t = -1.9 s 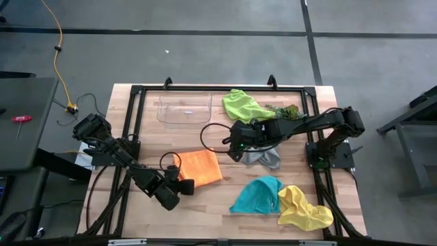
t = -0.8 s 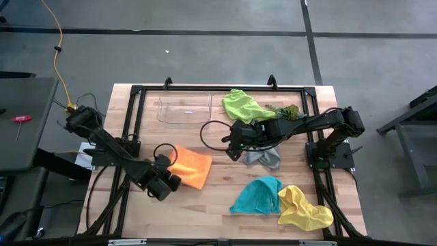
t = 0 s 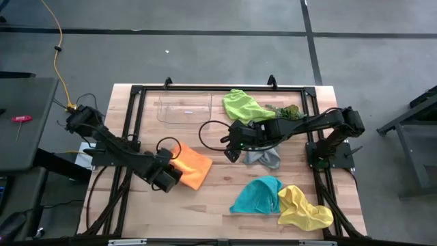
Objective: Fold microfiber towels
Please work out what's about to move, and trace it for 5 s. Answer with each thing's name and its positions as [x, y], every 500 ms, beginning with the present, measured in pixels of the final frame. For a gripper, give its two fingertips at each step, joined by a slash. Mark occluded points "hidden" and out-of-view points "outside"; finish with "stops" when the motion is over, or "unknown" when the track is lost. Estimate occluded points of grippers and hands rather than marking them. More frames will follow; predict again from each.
robot's left gripper: [166, 163]/[171, 166] [166, 147]/[172, 154] [177, 144]/[183, 150] [180, 146]/[185, 153] [181, 147]/[185, 154] [182, 149]/[184, 153] [180, 150]/[180, 151] [181, 144]/[181, 146] [178, 137]/[181, 146] [174, 133]/[172, 141] [160, 122]/[157, 130]
robot's right gripper: [227, 147]/[235, 138] [227, 147]/[235, 138] [227, 147]/[235, 138] [227, 147]/[235, 138] [227, 147]/[235, 138] [227, 145]/[235, 137] [227, 145]/[235, 137] [227, 145]/[235, 137] [226, 147]/[235, 140] [218, 168]/[227, 167] [199, 170]/[209, 171]

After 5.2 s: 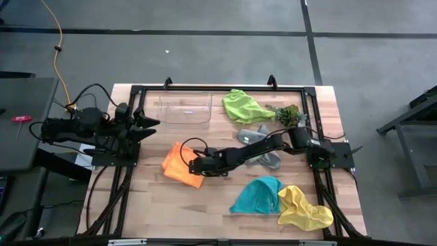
orange microfiber towel: [186, 165] [186, 159] [186, 159] [186, 160] [186, 160] [186, 160] [186, 160] [186, 160] [186, 160] [190, 159] [196, 158]
robot's left gripper: [160, 123]/[157, 131] [161, 126]/[157, 134] [161, 126]/[157, 134] [161, 126]/[157, 134] [161, 126]/[157, 134] [162, 123]/[160, 132] [181, 134]/[182, 142] [186, 154]/[186, 155] [186, 157]/[186, 157] [182, 160]/[182, 160] [192, 160]/[192, 160]
robot's right gripper: [196, 172]/[206, 173] [193, 150]/[204, 150] [194, 157]/[205, 156] [217, 154]/[226, 147] [250, 163]/[259, 154] [267, 158]/[278, 155] [249, 157]/[255, 152] [245, 141]/[252, 136] stops

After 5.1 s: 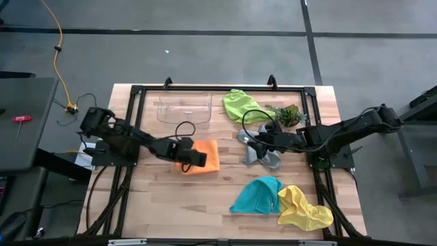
orange microfiber towel: [197, 158] [212, 141] stops
gray microfiber towel: [259, 146] [259, 146] [259, 146] [259, 146] [259, 148] [258, 149] [257, 151] [238, 160] [224, 164] [236, 181] [236, 181]
robot's left gripper: [196, 157]/[196, 157] [210, 142]/[210, 142] [208, 135]/[208, 135] [192, 154]/[192, 154] [187, 155]/[187, 155] [188, 153]/[188, 153] [192, 146]/[192, 148] [197, 144]/[196, 155] [187, 142]/[187, 152] [210, 161]/[210, 171] [224, 184]/[220, 193]
robot's right gripper: [247, 143]/[254, 138] [247, 143]/[254, 138] [254, 145]/[262, 141] [281, 167]/[291, 163] [272, 169]/[279, 168] [274, 168]/[275, 168] [265, 154]/[265, 154] [234, 145]/[234, 145] [244, 185]/[244, 185] [261, 197]/[261, 197] [256, 197]/[256, 197]

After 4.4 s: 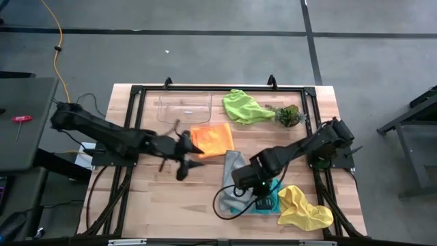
gray microfiber towel: [236, 181] [236, 181] [235, 181] [235, 181] [234, 181] [228, 169] [218, 151] [209, 148] [203, 149] [203, 167] [203, 170]
robot's left gripper: [205, 154]/[205, 165] [222, 180]/[218, 190] [225, 187]/[223, 194] [225, 185]/[223, 191] [224, 188]/[224, 189] [217, 170]/[217, 170] [183, 134]/[183, 134] [173, 128]/[173, 128] [168, 149]/[168, 149] [163, 190]/[163, 190] [159, 208]/[159, 208]
robot's right gripper: [260, 196]/[260, 196] [256, 197]/[256, 197] [252, 199]/[252, 199] [250, 200]/[250, 200] [250, 200]/[250, 200] [251, 182]/[251, 182] [247, 136]/[247, 136] [242, 122]/[242, 122] [238, 150]/[238, 150] [239, 190]/[239, 190] [237, 206]/[237, 206]

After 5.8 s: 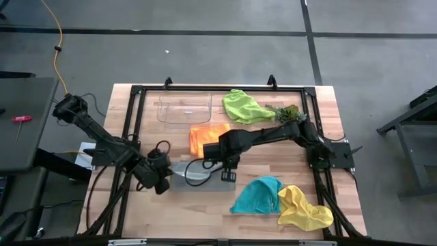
robot's left gripper: [173, 173]/[173, 173] [172, 168]/[172, 168] [171, 166]/[172, 167] [172, 164]/[173, 165] [166, 161]/[170, 166] [168, 162]/[173, 168] [168, 162]/[173, 167] [174, 171]/[176, 178] [193, 147]/[190, 154] [174, 137]/[170, 144] [166, 135]/[162, 141]
robot's right gripper: [231, 166]/[231, 166] [231, 165]/[231, 165] [231, 165]/[231, 165] [232, 165]/[232, 165] [232, 165]/[232, 165] [231, 165]/[231, 165] [232, 164]/[236, 157] [254, 163]/[260, 154] [244, 167]/[251, 164] [241, 169]/[247, 166] [234, 173]/[243, 169]

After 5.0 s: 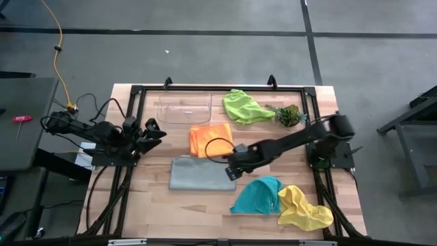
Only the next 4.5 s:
gray microfiber towel: [202, 174] [202, 174] [202, 174] [213, 172] [230, 168] [226, 168] [217, 170] [214, 170] stops
robot's right gripper: [234, 173]/[243, 169] [228, 176]/[237, 172] [230, 174]/[235, 172] [242, 169]/[242, 169] [259, 161]/[259, 161] [233, 164]/[233, 164] [213, 168]/[213, 168] [212, 165]/[212, 165] [202, 165]/[209, 165] [227, 163]/[236, 159]

